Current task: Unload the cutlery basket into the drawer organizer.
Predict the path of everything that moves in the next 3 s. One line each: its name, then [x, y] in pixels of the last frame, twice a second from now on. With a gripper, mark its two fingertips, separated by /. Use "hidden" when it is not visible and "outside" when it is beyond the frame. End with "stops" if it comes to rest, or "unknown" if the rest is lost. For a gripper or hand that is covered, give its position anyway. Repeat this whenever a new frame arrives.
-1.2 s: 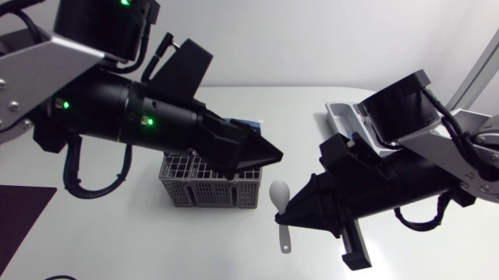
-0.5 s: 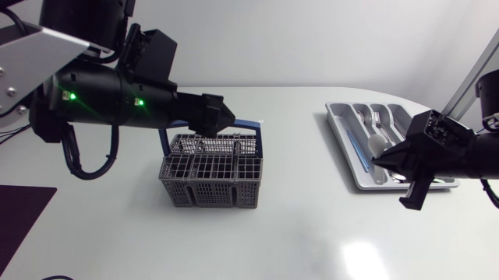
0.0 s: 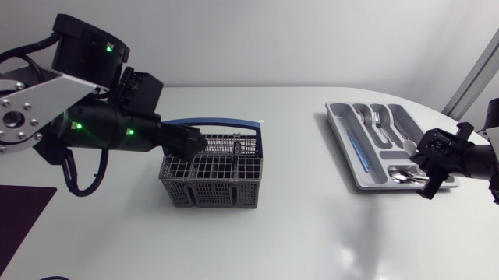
white plastic spoon: [416, 158] [426, 165] [424, 171] [422, 175] stops
robot's left gripper: [175, 140]/[208, 151] [159, 141]/[193, 153] [141, 146]/[175, 160] [113, 150]/[149, 165] [95, 159]/[133, 174] [88, 171]/[127, 184] [80, 173]/[120, 185]
robot's right gripper: [409, 160]/[409, 160] [420, 170]/[421, 170] [426, 173]/[443, 149] [440, 138]/[479, 113] [432, 128]/[486, 109] [433, 138]/[495, 126] [407, 161]/[459, 157]

